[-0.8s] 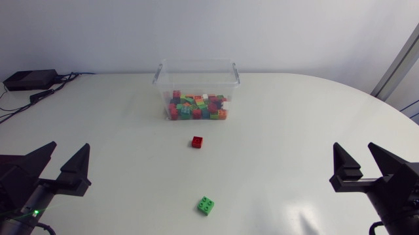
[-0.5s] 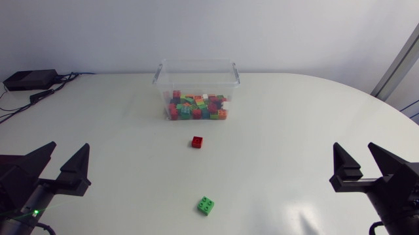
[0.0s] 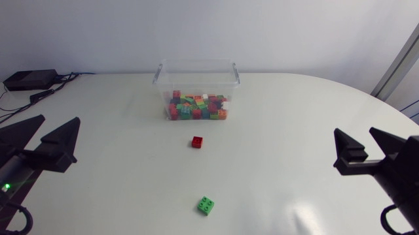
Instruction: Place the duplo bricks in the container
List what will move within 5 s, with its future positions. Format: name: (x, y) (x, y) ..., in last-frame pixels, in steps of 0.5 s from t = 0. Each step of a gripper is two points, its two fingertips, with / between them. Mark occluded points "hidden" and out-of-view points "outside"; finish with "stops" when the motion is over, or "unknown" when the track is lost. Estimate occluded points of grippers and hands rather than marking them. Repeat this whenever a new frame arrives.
red duplo brick: (197, 142) (197, 142) (197, 142) (197, 142) (197, 143) (198, 146) (186, 139) (165, 118) (157, 104) (160, 97) (163, 89)
robot's left gripper: (48, 119)/(85, 123) (120, 117)/(145, 131) (167, 129)/(176, 151) (193, 135)/(191, 158) (198, 136)/(194, 153) (200, 143)/(198, 152) (190, 149)/(190, 156) (164, 117)/(166, 125) (154, 107)/(157, 115) (156, 104)/(159, 113) (163, 90)/(167, 97)
robot's right gripper: (330, 132)/(366, 132) (295, 134)/(326, 129) (255, 169)/(280, 152) (229, 205)/(243, 176) (220, 216)/(231, 184) (214, 219)/(224, 186) (207, 216)/(220, 188) (201, 219)/(214, 192) (197, 220)/(210, 197) (204, 220)/(211, 206) (211, 194)/(217, 185)

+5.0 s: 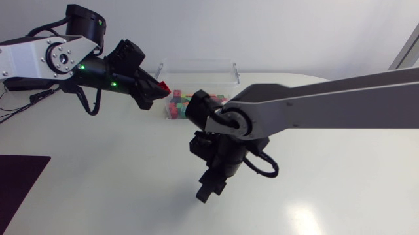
red duplo brick: (163, 89) (169, 76) (175, 63) (175, 101) stops
green duplo brick: hidden hidden (210, 96) (208, 69) (211, 59) (210, 75) (210, 90) (209, 99) stops
robot's left gripper: (163, 90)/(167, 97) (173, 70)/(179, 74) (173, 64)/(180, 68) (154, 42)/(177, 51) (114, 31)/(144, 41) (98, 52)/(129, 63) (82, 65)/(116, 77) (50, 74)/(90, 88) (31, 91)/(76, 106) (24, 108)/(71, 122) (32, 127)/(75, 135)
robot's right gripper: (211, 194)/(217, 185) (211, 140)/(219, 133) (211, 104)/(220, 99) (207, 79)/(216, 75) (210, 67)/(218, 64) (204, 58)/(212, 55) (196, 64)/(214, 57) (237, 43)/(266, 34) (294, 61)/(335, 49) (350, 92)/(401, 81) (352, 124)/(401, 118)

